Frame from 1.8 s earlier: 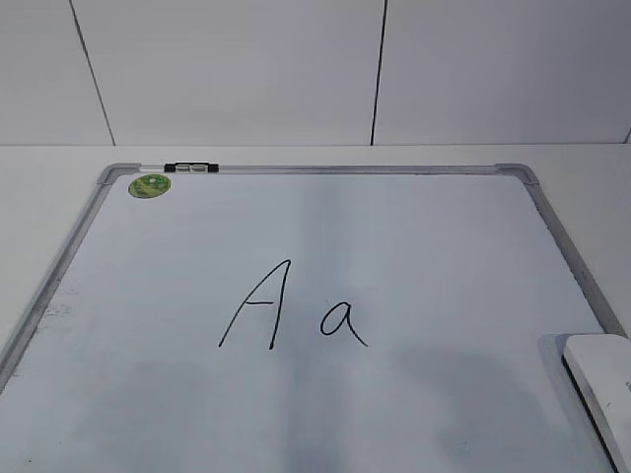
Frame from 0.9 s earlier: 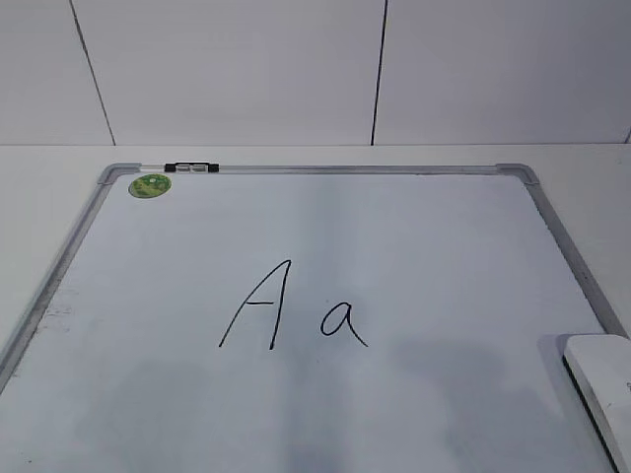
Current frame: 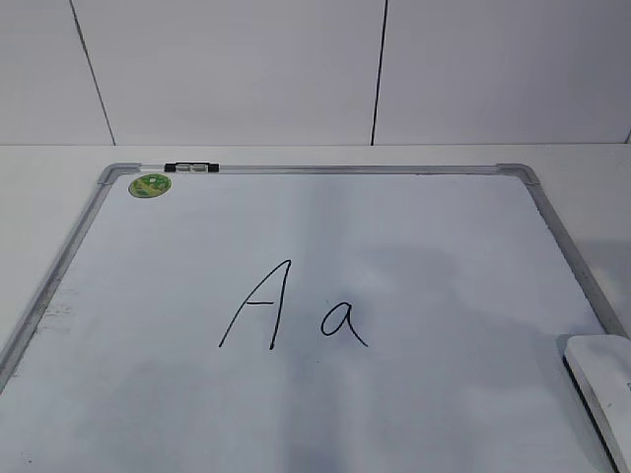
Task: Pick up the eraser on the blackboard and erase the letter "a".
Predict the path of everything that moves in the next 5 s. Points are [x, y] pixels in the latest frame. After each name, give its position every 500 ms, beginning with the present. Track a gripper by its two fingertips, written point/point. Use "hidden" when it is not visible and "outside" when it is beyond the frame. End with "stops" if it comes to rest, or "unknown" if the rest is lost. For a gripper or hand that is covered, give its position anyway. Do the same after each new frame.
right gripper: outside outside outside [623, 426]/[629, 420] [608, 420]/[629, 412] [596, 414]/[629, 405] [588, 415]/[629, 406] [589, 419]/[629, 409] [592, 420]/[629, 409] [592, 420]/[629, 409] [600, 417]/[629, 405]

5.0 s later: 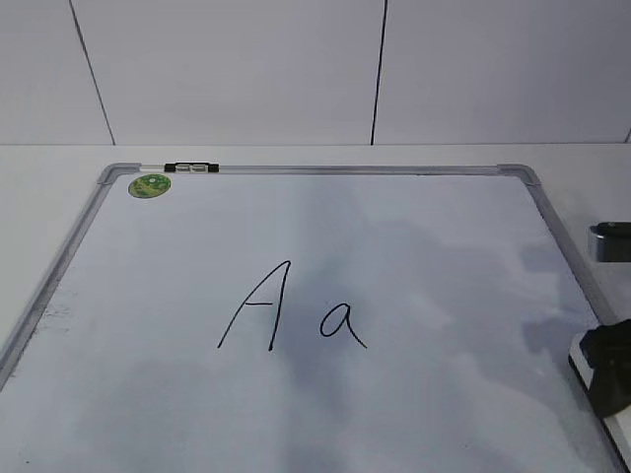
white eraser with black felt: [629, 405] [608, 349] [566, 297] [555, 299] [548, 301] [547, 302] stops
left gripper: outside outside outside outside outside outside [14, 255]/[0, 260] [30, 276]/[7, 280] [42, 292]/[15, 296] [45, 299]/[21, 300] [44, 299]/[30, 300]
right gripper: [600, 417]/[629, 405] [575, 351]/[629, 340] [527, 302]/[611, 289] [515, 304]/[598, 287] [507, 306]/[590, 287] [507, 306]/[590, 288] [507, 306]/[590, 288] [507, 306]/[590, 288] [507, 306]/[590, 288] [507, 306]/[590, 288] [502, 306]/[585, 287]

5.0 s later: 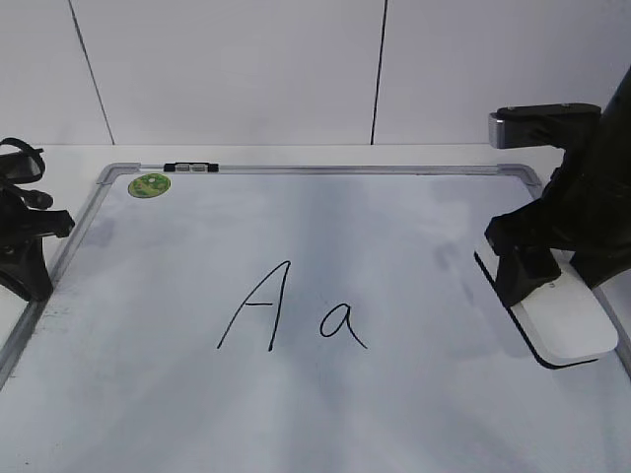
white eraser with black felt: [547, 302] [490, 296] [444, 299] [421, 311] [406, 323] [391, 335] [377, 349] [382, 347] [405, 328] [445, 299] [520, 254]
right gripper: [507, 306]/[590, 288] [452, 302]/[528, 274] [409, 309]/[477, 276] [387, 323]/[452, 289] [373, 334]/[435, 299] [358, 346]/[419, 309] [343, 361]/[403, 321] [348, 359]/[409, 320] [373, 339]/[434, 305] [410, 308]/[475, 279] [482, 259]/[555, 238]

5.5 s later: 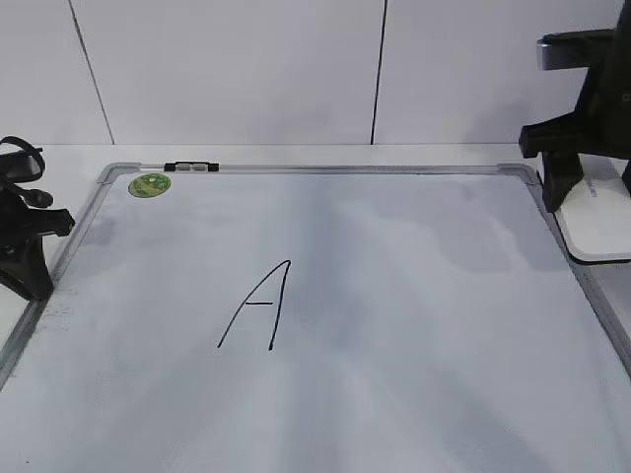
white eraser with black felt: [592, 211] [587, 238] [582, 266] [576, 273] [570, 273] [565, 278] stops
left gripper: [45, 299]/[32, 300] [46, 298]/[32, 299] [46, 298]/[32, 299] [47, 297]/[34, 298] [49, 296]/[35, 297] [49, 295]/[36, 296] [50, 295]/[36, 296] [50, 294]/[36, 295] [36, 250]/[26, 251] [19, 196]/[13, 197] [2, 142]/[0, 143]
right gripper: [550, 211]/[629, 200] [547, 240]/[626, 231] [544, 269]/[621, 262] [540, 277]/[615, 270] [534, 276]/[607, 270] [531, 283]/[602, 279] [531, 289]/[605, 283] [537, 267]/[612, 265] [563, 209]/[618, 208] [593, 143]/[625, 142] [623, 78]/[629, 77]

